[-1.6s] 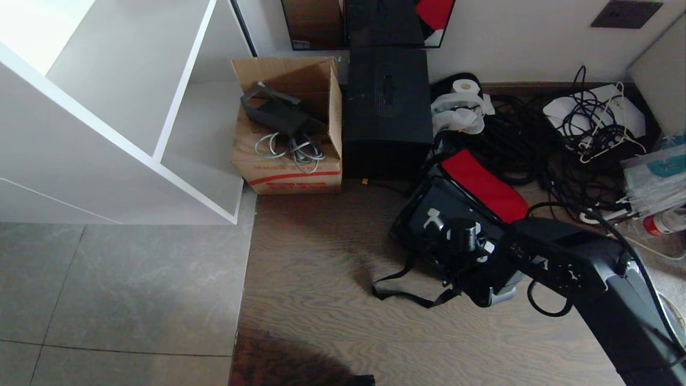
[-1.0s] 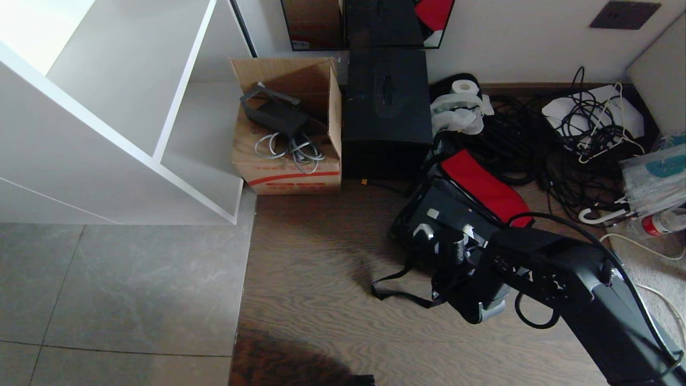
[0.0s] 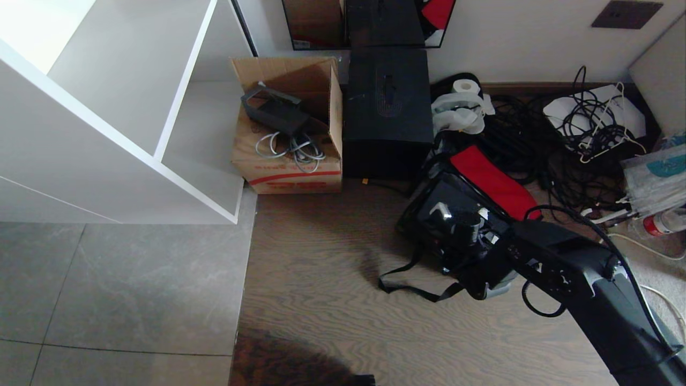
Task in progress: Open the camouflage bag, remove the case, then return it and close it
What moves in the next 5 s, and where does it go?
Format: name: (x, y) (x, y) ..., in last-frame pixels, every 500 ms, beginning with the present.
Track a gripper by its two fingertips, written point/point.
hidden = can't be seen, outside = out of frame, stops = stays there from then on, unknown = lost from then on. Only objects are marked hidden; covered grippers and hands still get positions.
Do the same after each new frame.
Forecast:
camouflage bag with red lining: (465, 223) (459, 231) (454, 238) (453, 240) (455, 239) (460, 235) (464, 233) (464, 233) (465, 228) (466, 222) (459, 230)
black case with handle: (459, 228) (452, 237) (445, 246) (445, 248) (450, 245) (457, 239) (461, 237) (462, 235) (462, 227) (462, 217) (456, 225)
robot's right gripper: (475, 229)/(488, 217) (474, 232)/(476, 231) (460, 246)/(461, 244) (463, 246)/(465, 244) (463, 253)/(478, 237) (476, 245)/(496, 226) (481, 239)/(485, 236) (481, 236)/(483, 234) (473, 202)/(475, 200) (479, 189)/(482, 187) (476, 201)/(478, 199)

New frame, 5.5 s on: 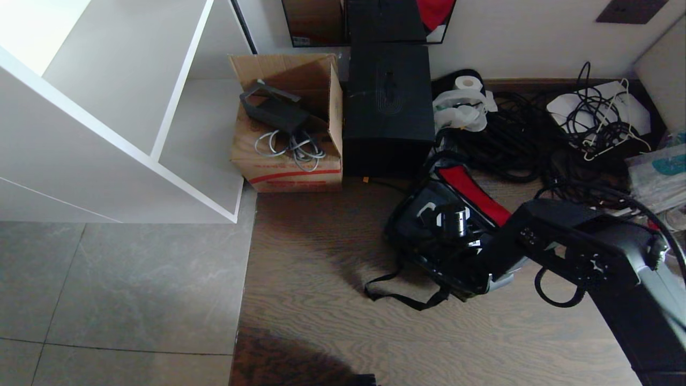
camouflage bag with red lining: (450, 233) (449, 233) (453, 229) (455, 229) (452, 232) (448, 235) (445, 238) (445, 241) (442, 250) stops
black case with handle: (448, 234) (447, 236) (450, 232) (452, 229) (449, 233) (446, 238) (443, 242) (444, 247) (441, 254) stops
robot's right gripper: (465, 215)/(467, 213) (462, 221)/(464, 219) (466, 209)/(468, 207) (470, 203)/(472, 200) (465, 214)/(467, 211) (458, 226)/(460, 224) (458, 235)/(459, 233) (460, 231)/(462, 229) (458, 240)/(460, 238) (450, 256)/(455, 250) (445, 252)/(460, 236)

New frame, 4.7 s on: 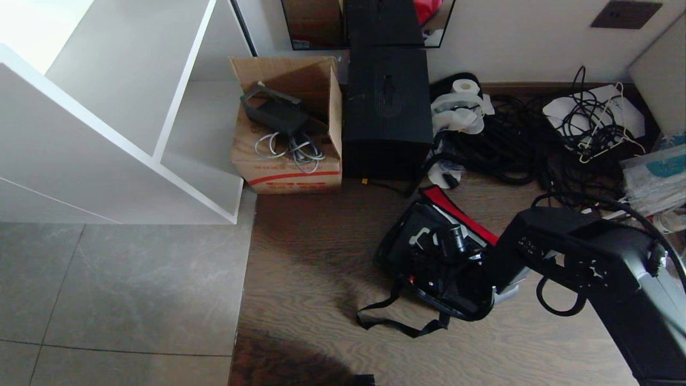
camouflage bag with red lining: (439, 253) (439, 252) (444, 248) (448, 246) (448, 246) (454, 233) (455, 226) (448, 230) stops
black case with handle: (438, 255) (440, 253) (446, 248) (450, 243) (450, 242) (454, 230) (464, 213) (475, 201) (509, 198) (547, 196) (551, 205)
robot's right gripper: (446, 257)/(455, 246) (447, 246)/(465, 229) (455, 239)/(477, 220) (459, 240)/(479, 222) (468, 232)/(471, 229) (474, 215)/(476, 212) (476, 178)/(479, 174) (492, 164)/(495, 159) (536, 155)/(540, 151) (605, 155)/(610, 151) (600, 160)/(605, 157)

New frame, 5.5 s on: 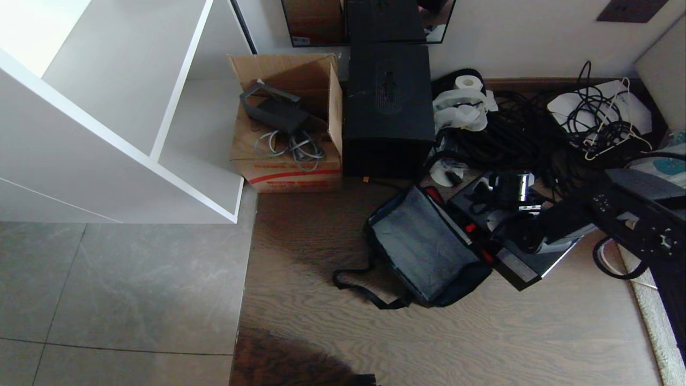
camouflage bag with red lining: (429, 247) (405, 260) stops
black case with handle: (511, 228) (476, 229) (483, 227) (493, 224) (494, 225) stops
robot's right gripper: (533, 189)/(536, 186) (498, 199)/(501, 196) (511, 195)/(515, 192) (518, 194)/(521, 191) (517, 206)/(520, 203) (498, 226)/(513, 212) (487, 222)/(510, 200) (559, 220)/(560, 220) outside outside outside

